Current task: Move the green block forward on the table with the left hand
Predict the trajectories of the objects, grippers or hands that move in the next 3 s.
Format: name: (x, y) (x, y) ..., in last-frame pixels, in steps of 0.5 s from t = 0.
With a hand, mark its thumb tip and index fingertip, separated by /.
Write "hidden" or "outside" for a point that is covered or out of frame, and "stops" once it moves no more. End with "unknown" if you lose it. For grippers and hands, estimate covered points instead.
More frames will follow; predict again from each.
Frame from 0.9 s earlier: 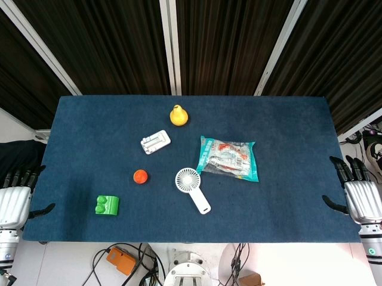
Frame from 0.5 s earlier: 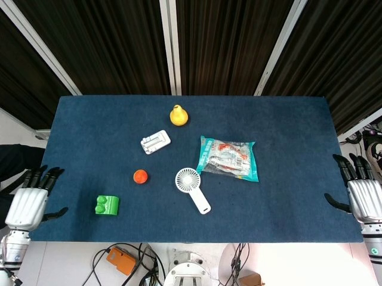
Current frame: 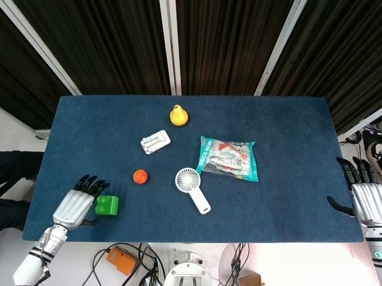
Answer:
green block: (107, 206) (107, 205) (115, 177) (121, 149) (120, 142) stops
left robot hand: (98, 222)/(109, 184) (105, 216)/(111, 191) (115, 188)/(119, 166) (120, 161)/(122, 137) (119, 153)/(120, 131) (118, 154)/(118, 120) (86, 167)/(78, 127)

